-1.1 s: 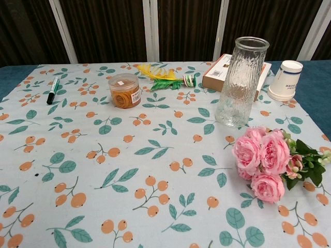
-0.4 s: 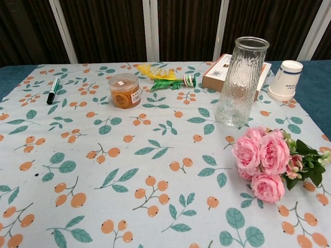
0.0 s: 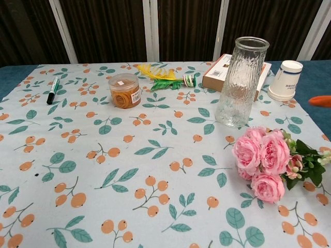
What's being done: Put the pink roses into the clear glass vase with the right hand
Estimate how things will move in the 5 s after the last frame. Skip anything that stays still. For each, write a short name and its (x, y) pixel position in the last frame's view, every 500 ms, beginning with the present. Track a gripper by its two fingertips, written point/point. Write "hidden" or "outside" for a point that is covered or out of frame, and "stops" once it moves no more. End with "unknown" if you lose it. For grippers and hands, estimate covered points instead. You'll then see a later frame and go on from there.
pink rose bouquet: (279, 163) (278, 163) (281, 157) (295, 87) hidden (274, 1) (265, 1) (269, 7) (259, 20) (254, 25) (253, 27)
gripper with orange fingertips: (309, 101)/(330, 152) (258, 123)/(281, 179) (262, 141)/(270, 172) (270, 74)/(276, 102) outside outside outside outside (249, 0)/(245, 0) (239, 3)/(234, 6) (269, 28)/(267, 42)

